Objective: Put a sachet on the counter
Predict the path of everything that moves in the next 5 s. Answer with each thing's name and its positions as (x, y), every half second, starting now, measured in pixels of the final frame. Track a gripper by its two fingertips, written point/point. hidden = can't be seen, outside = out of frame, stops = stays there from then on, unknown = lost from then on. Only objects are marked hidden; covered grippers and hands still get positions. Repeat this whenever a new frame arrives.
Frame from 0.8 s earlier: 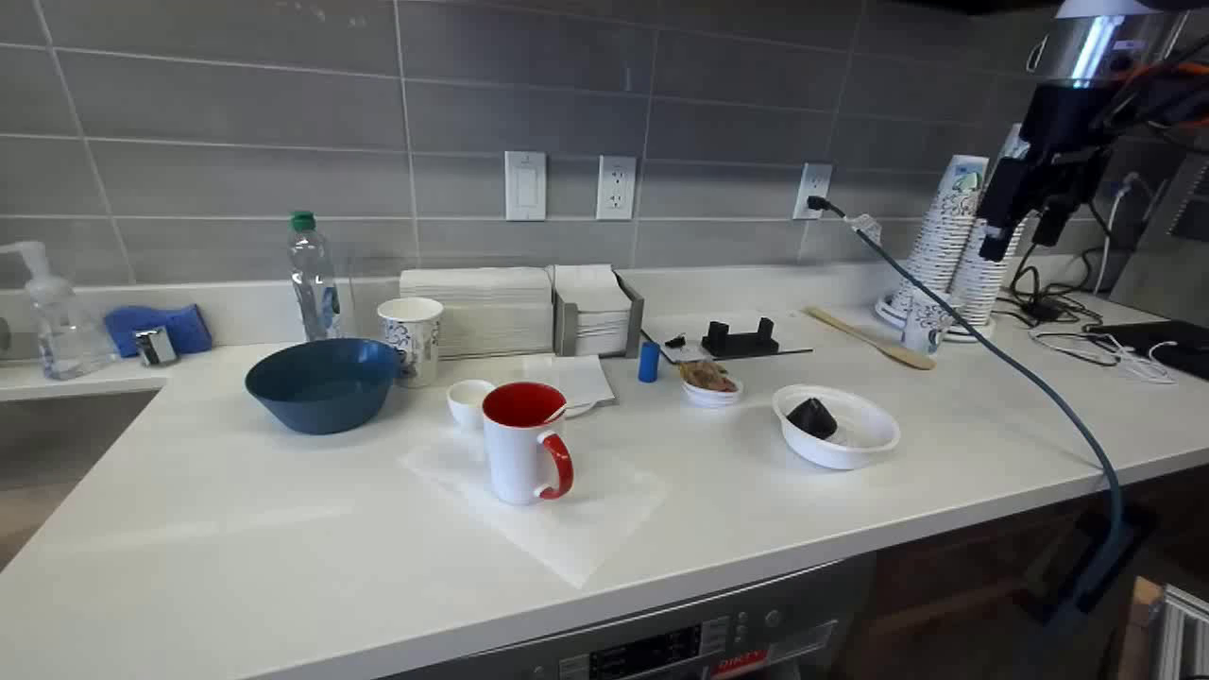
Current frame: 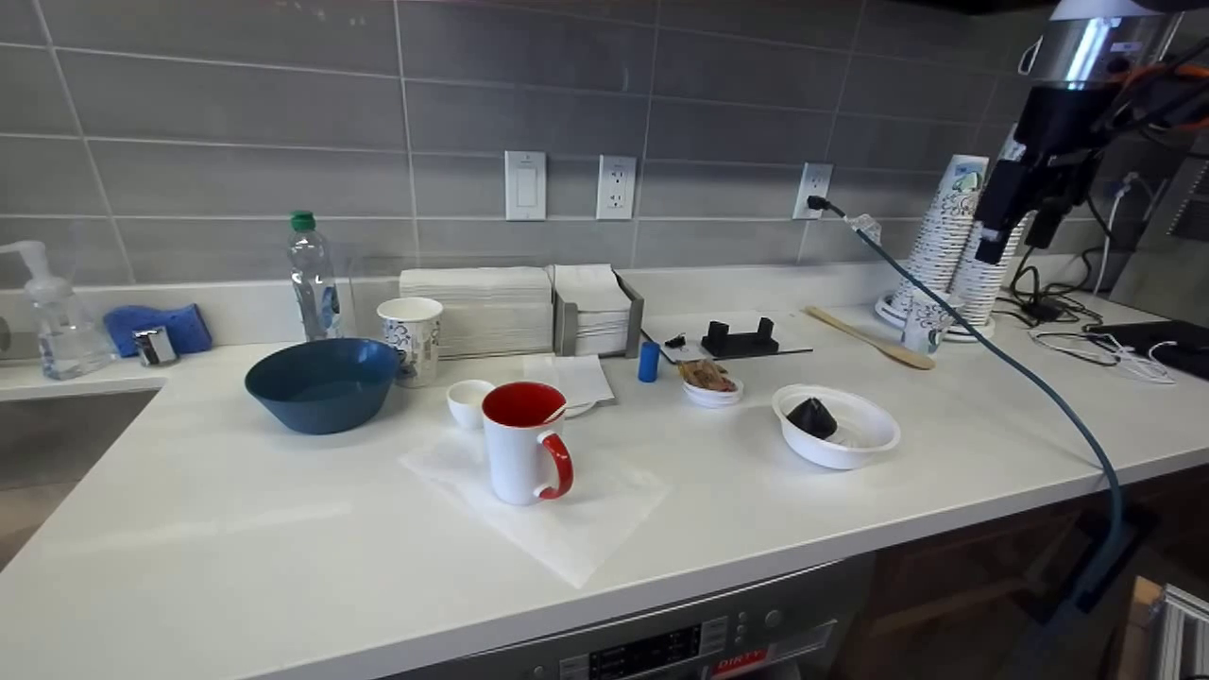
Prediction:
gripper: (1036, 245)/(989, 260) (931, 284)/(912, 307) (836, 300)/(824, 318) (779, 322)/(759, 333) (772, 327)/(751, 339) (754, 344)/(731, 356) (739, 355)/(714, 364) (728, 365)/(706, 371) (718, 367)/(700, 371) (708, 368)/(702, 369) (706, 367)/(706, 367)

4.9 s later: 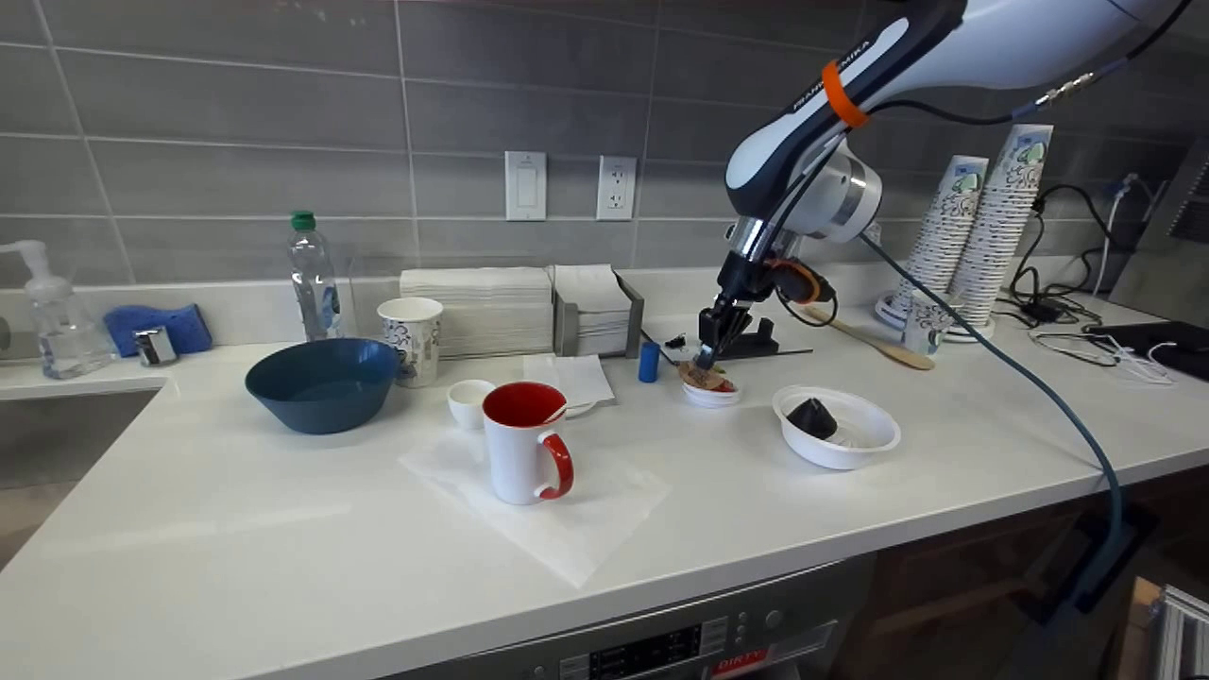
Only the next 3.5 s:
brown sachet: (703, 376) (747, 352) (791, 328) (838, 336) (836, 368) (835, 385) hidden hidden
gripper: (705, 368)/(705, 368) (726, 341)/(725, 341) (793, 319)/(793, 319) (843, 328)/(843, 327) (839, 363)/(839, 363) (836, 383)/(832, 382) (834, 378)/(822, 377) (835, 378)/(823, 377)

